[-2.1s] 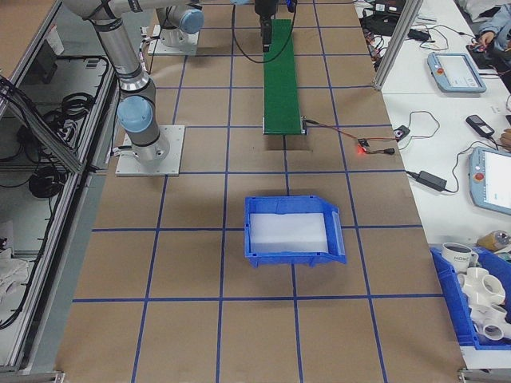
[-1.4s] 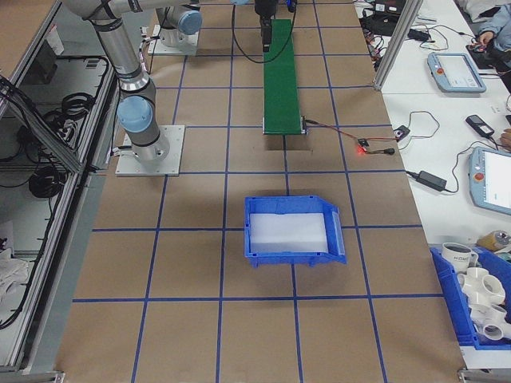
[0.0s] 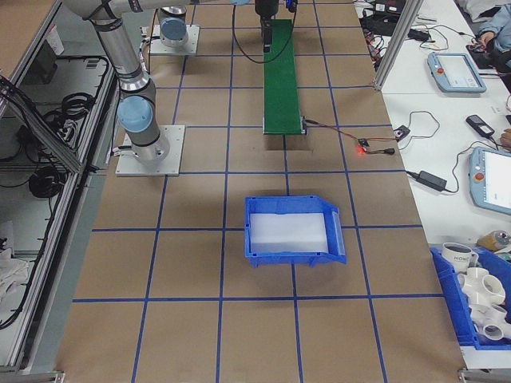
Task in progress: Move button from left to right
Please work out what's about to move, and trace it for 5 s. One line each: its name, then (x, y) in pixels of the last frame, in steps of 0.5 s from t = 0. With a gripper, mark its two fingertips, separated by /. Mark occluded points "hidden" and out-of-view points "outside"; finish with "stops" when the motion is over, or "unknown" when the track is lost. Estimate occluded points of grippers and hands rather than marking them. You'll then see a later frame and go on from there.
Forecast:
green push button with white base: hidden hidden hidden (280, 23) (280, 29) (281, 37) (281, 44) (282, 53) (282, 62) (283, 71) (283, 80)
left gripper: (267, 53)/(267, 49) (266, 53)/(266, 49) (266, 54)/(266, 49) (265, 54)/(266, 50) (266, 54)/(266, 50) (275, 57)/(276, 53) (285, 60)/(285, 56) (291, 64)/(291, 59) (288, 69)/(288, 63) (287, 78)/(287, 72) (285, 88)/(285, 81)

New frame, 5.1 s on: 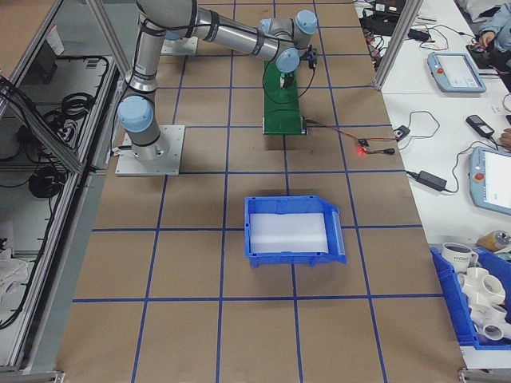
green push button with white base: (283, 81) (287, 85) (291, 91) (292, 114) (294, 137) (293, 166) (289, 201) (289, 223) (289, 229) stops
left gripper: (285, 89)/(285, 82) (287, 92)/(288, 87) (290, 96)/(291, 92) (291, 119)/(292, 115) (293, 142)/(294, 137) (292, 172)/(293, 167) (289, 207)/(290, 202) (290, 229)/(290, 224) (291, 235)/(291, 230) (290, 238)/(290, 232) (289, 240)/(289, 234)

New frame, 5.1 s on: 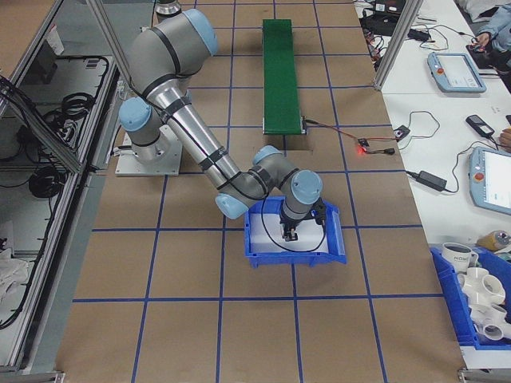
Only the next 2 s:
left gripper: (289, 240)/(289, 235) (290, 209)/(290, 202) (292, 177)/(292, 170) (294, 120)/(294, 114) (296, 76)/(296, 70)

